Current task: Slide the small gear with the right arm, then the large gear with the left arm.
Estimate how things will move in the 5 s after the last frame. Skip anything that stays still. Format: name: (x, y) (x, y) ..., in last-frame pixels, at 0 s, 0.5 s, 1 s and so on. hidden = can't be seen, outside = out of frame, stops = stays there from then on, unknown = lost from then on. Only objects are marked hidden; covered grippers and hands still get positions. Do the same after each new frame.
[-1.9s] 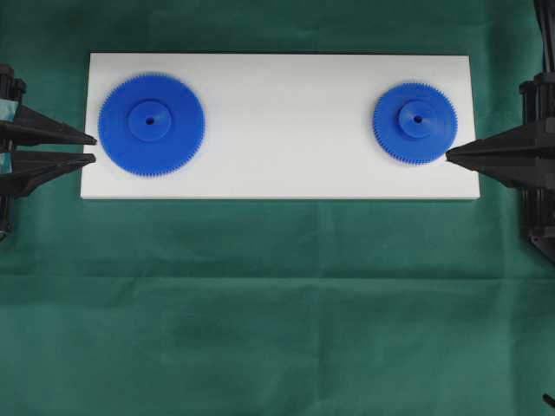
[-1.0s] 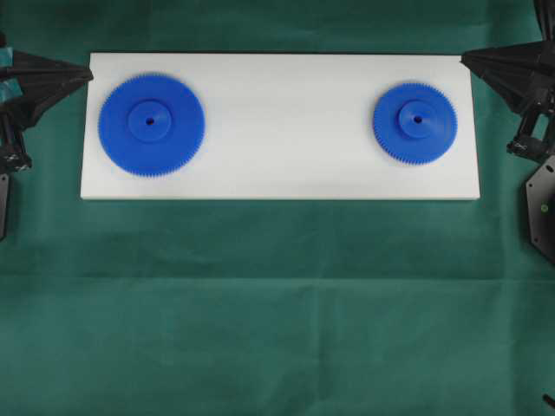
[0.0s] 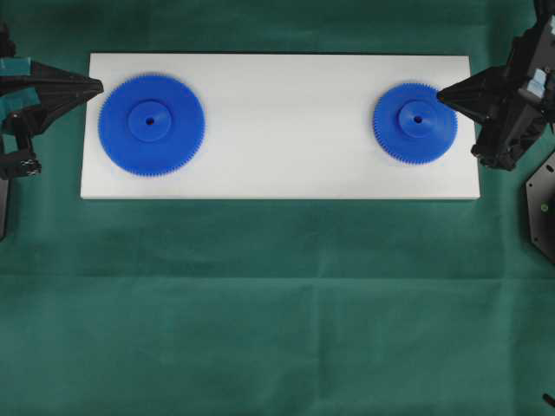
small blue gear: (415, 123) (415, 123) (408, 120) (389, 114) (371, 108) (313, 106) (237, 111) (224, 115) (224, 115) (225, 115) (292, 107)
large blue gear: (151, 125) (151, 125) (151, 125) (151, 125) (151, 125) (151, 125) (142, 126) (130, 128) stops
robot's right gripper: (456, 101) (444, 108) (431, 118) (429, 118) (417, 112) (321, 101) (236, 115) (234, 116) (235, 116) (238, 117) (312, 106)

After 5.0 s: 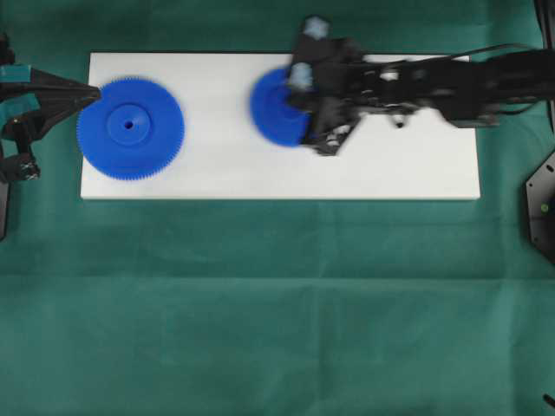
small blue gear: (291, 107) (419, 115) (428, 119) (438, 123) stops
robot's left gripper: (79, 94) (78, 94) (78, 93) (78, 93) (78, 93) (78, 89) (85, 80) (120, 102) (117, 112) (121, 115) (124, 118)
robot's right gripper: (312, 106) (439, 119) (459, 128) (455, 111) (477, 87) (476, 90) (476, 90) (475, 92) stops

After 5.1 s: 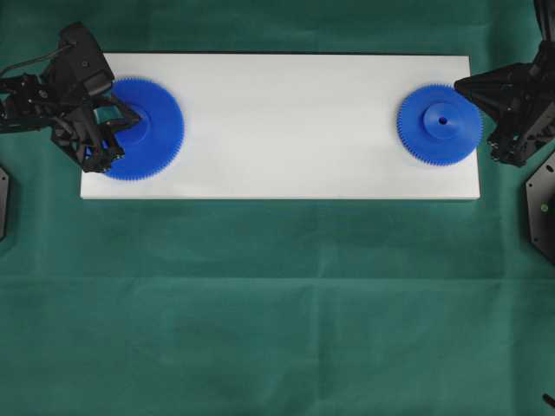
small blue gear: (440, 124) (440, 124) (440, 124) (440, 124) (440, 124) (452, 128) stops
large blue gear: (130, 128) (130, 128) (130, 128) (155, 123) (261, 94) (360, 107) (357, 109) (354, 111) (309, 111) (233, 110) (157, 109)
robot's left gripper: (121, 120) (115, 125) (114, 126) (140, 120) (257, 90) (361, 106) (361, 108) (361, 108) (298, 105) (164, 89) (127, 106)
robot's right gripper: (474, 95) (474, 95) (474, 95) (473, 95) (472, 98) (472, 104) stops

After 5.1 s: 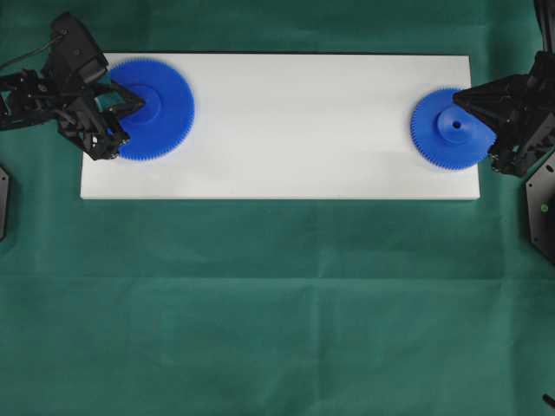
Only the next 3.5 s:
robot's left gripper: (126, 105) (129, 104) (133, 98) (133, 74) (124, 76) (127, 115) (100, 154) (95, 159)
robot's right gripper: (472, 106) (472, 106) (472, 106) (473, 105) (474, 105) (468, 118) (469, 140) (467, 141)

